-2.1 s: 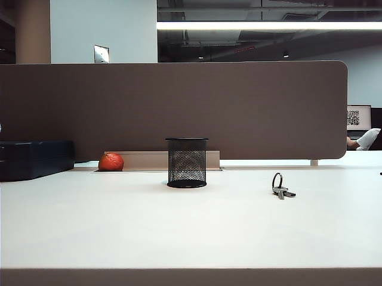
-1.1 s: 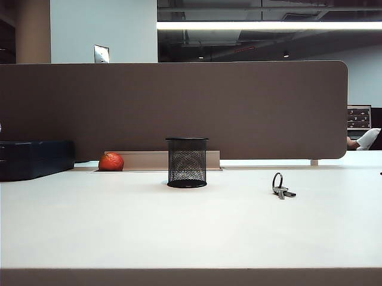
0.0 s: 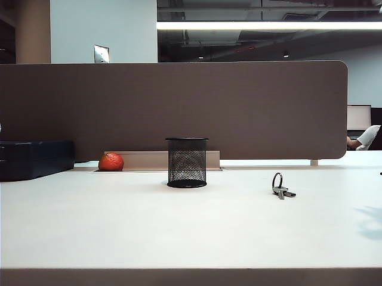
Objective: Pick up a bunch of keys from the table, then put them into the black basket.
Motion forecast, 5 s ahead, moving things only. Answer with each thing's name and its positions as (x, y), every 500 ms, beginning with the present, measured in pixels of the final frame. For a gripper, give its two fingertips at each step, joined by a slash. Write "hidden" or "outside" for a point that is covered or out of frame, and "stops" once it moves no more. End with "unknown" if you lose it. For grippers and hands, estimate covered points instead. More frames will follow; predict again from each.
bunch of metal keys on a ring: (282, 188) (282, 188) (282, 188) (282, 188) (282, 188) (281, 188) (280, 187) (272, 171) (243, 114) (213, 89) (194, 91)
robot's right gripper: (370, 6)/(381, 13) (310, 63)/(355, 90) (271, 114)/(311, 141) (257, 149)/(296, 170) (261, 165)/(297, 181) (265, 174)/(291, 185) (278, 179)/(280, 180) (275, 157)/(277, 158) (247, 102)/(249, 103) (215, 71)/(217, 73) (197, 76)/(199, 78)

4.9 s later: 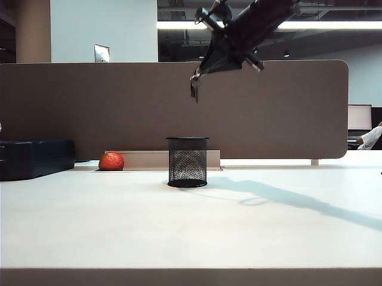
bunch of metal keys on a ring: (195, 86) (192, 118) (191, 131) (192, 134) (191, 168) (187, 179) stops
robot's right gripper: (199, 73)/(201, 74) (193, 108)/(195, 109) (193, 117)/(195, 118) (194, 120)/(195, 121) (187, 117)/(197, 123) (192, 119)/(193, 120) (196, 107)/(198, 108) (214, 83)/(215, 84) (255, 54)/(256, 55) (305, 31)/(306, 31) outside

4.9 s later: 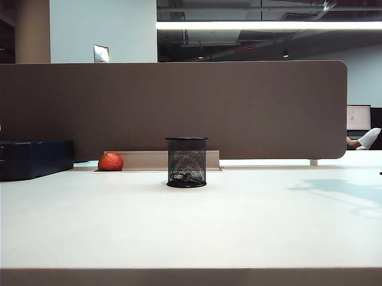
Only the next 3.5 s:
robot's right gripper: (325, 5)/(327, 6) (359, 13)/(361, 13) outside outside outside outside outside outside

